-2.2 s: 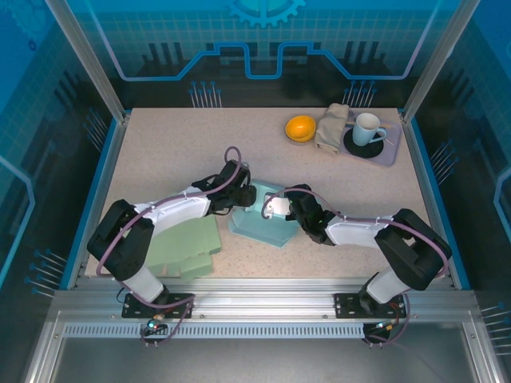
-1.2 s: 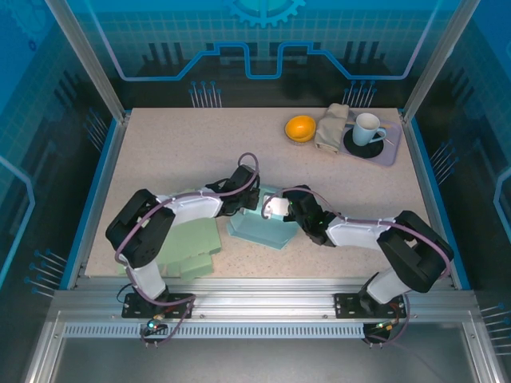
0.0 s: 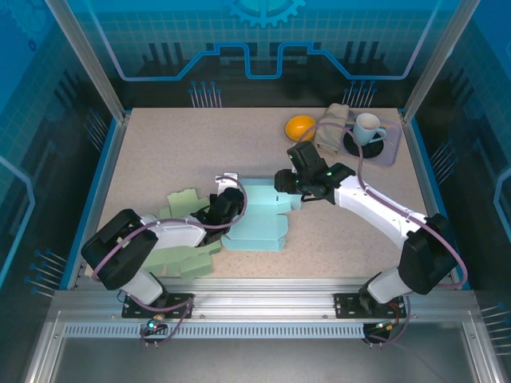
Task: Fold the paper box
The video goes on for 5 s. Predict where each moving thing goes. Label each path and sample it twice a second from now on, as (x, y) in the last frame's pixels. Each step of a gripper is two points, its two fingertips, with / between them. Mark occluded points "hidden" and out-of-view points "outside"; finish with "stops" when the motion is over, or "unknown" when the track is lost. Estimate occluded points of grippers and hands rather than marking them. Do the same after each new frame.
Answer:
robot's right gripper: (280, 182)/(292, 183) (275, 186)/(287, 189) (270, 186)/(276, 189) (281, 184)/(288, 187) (291, 191)/(294, 191) (297, 198)/(298, 198) (283, 195)/(285, 195) (270, 202)/(271, 202) (281, 186)/(287, 185) (305, 191)/(311, 181) (298, 201)/(302, 190)

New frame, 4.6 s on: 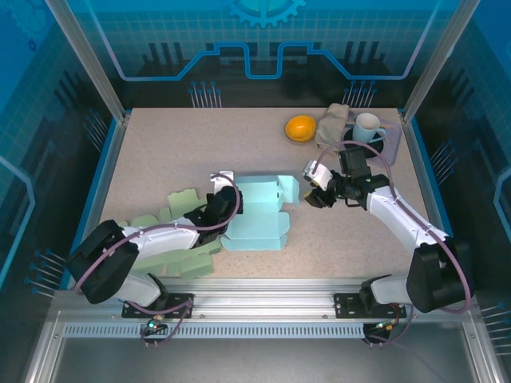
light blue paper box: (257, 211) (258, 212) (257, 212) (256, 211) (256, 210) (260, 205) (264, 199) (261, 200) (259, 201) (263, 204) (276, 211)
robot's left gripper: (230, 188)/(231, 188) (233, 187)/(234, 187) (232, 187)/(234, 187) (229, 187)/(230, 187) (225, 189)/(227, 189) (224, 190)/(226, 189) (222, 193)/(223, 192) (219, 195)/(220, 195) (216, 195)/(218, 194) (224, 190)/(225, 190) (255, 180)/(256, 180)
robot's right gripper: (306, 196)/(311, 185) (296, 202)/(300, 191) (288, 203)/(292, 192) (277, 201)/(282, 190) (269, 196)/(276, 187) (271, 187)/(275, 184) (271, 179)/(274, 178) (266, 183)/(272, 181) (262, 184)/(273, 178) (270, 177)/(282, 172) (299, 171)/(313, 169)

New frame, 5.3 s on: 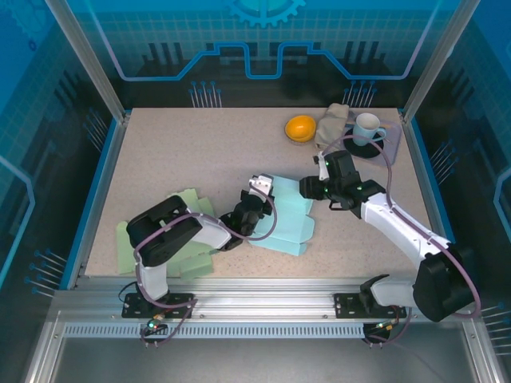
robot's left gripper: (265, 183)/(267, 183) (266, 191)/(268, 191) (266, 192)/(267, 193) (266, 194)/(272, 196) (257, 201)/(269, 207) (253, 194)/(266, 201) (269, 189)/(278, 196) (271, 185)/(276, 188) (273, 183)/(275, 184) (267, 185)/(274, 187) (261, 197)/(275, 202)
robot's right gripper: (303, 185)/(317, 184) (310, 199)/(321, 199) (310, 198)/(316, 199) (312, 201)/(317, 202) (313, 203)/(319, 204) (313, 202)/(319, 202) (311, 201)/(317, 201) (309, 200)/(315, 200) (312, 198)/(317, 198) (309, 198)/(315, 198) (306, 199)/(311, 200)

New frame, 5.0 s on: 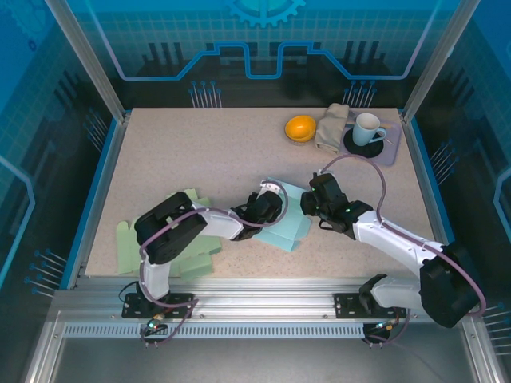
light blue paper box: (283, 215) (279, 213) (276, 212) (275, 212) (275, 211) (275, 211) (275, 211) (276, 203) (260, 167) (247, 162) (243, 183)
robot's left gripper: (261, 197)/(275, 202) (252, 200)/(266, 206) (229, 201)/(244, 205) (223, 208)/(238, 211) (219, 219)/(234, 219) (230, 231)/(242, 229) (238, 232)/(248, 231) (246, 223)/(246, 223) (220, 178)/(220, 178) (211, 172)/(212, 173) (221, 186)/(221, 187)
robot's right gripper: (306, 199)/(311, 200) (304, 198)/(310, 198) (302, 196)/(309, 196) (301, 196)/(312, 196) (299, 186)/(312, 180) (295, 193)/(307, 183) (300, 200)/(311, 190) (305, 203)/(317, 192) (317, 201)/(332, 189) (322, 204)/(340, 190) (323, 208)/(342, 193)

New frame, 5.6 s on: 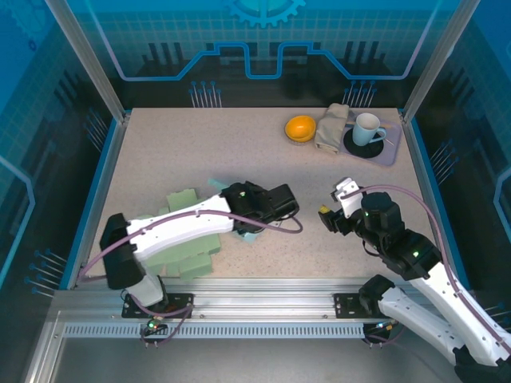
light blue paper box: (239, 209) (258, 202) (259, 202) (259, 202) (259, 202) (259, 202) (258, 205) (258, 208) (252, 212) stops
robot's left gripper: (248, 195)/(248, 196) (272, 176)/(270, 188) (228, 148)/(244, 157) (219, 161)/(237, 157) (229, 165)/(246, 158) (233, 174)/(250, 166) (239, 189)/(256, 177) (238, 195)/(253, 184) (231, 202)/(246, 192) (228, 209)/(244, 199) (225, 212)/(241, 202)
robot's right gripper: (324, 206)/(344, 192) (331, 205)/(355, 192) (325, 203)/(346, 193) (299, 214)/(314, 207) (282, 212)/(293, 208) (281, 205)/(286, 204) (282, 202)/(285, 201) (279, 203)/(283, 203) (272, 211)/(276, 210) (276, 216)/(281, 215) (278, 218)/(294, 214)

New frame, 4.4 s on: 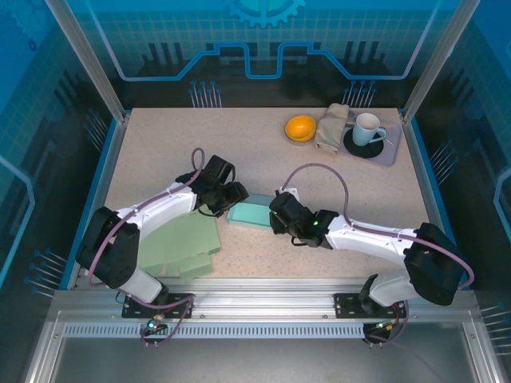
light blue paper box: (252, 212) (252, 212) (253, 213) (254, 214) (271, 220) (282, 220) stops
robot's left gripper: (229, 208)/(244, 198) (225, 212)/(241, 201) (224, 213)/(241, 203) (224, 218)/(241, 208) (239, 226)/(258, 219) (251, 224)/(270, 218) (252, 222)/(270, 217) (249, 214)/(273, 204) (248, 213)/(274, 203) (251, 224)/(277, 214) (253, 231)/(277, 217)
robot's right gripper: (275, 216)/(280, 215) (278, 220)/(292, 216) (270, 201)/(288, 197) (268, 209)/(286, 206) (284, 214)/(302, 212) (299, 210)/(319, 207) (296, 215)/(314, 213) stops

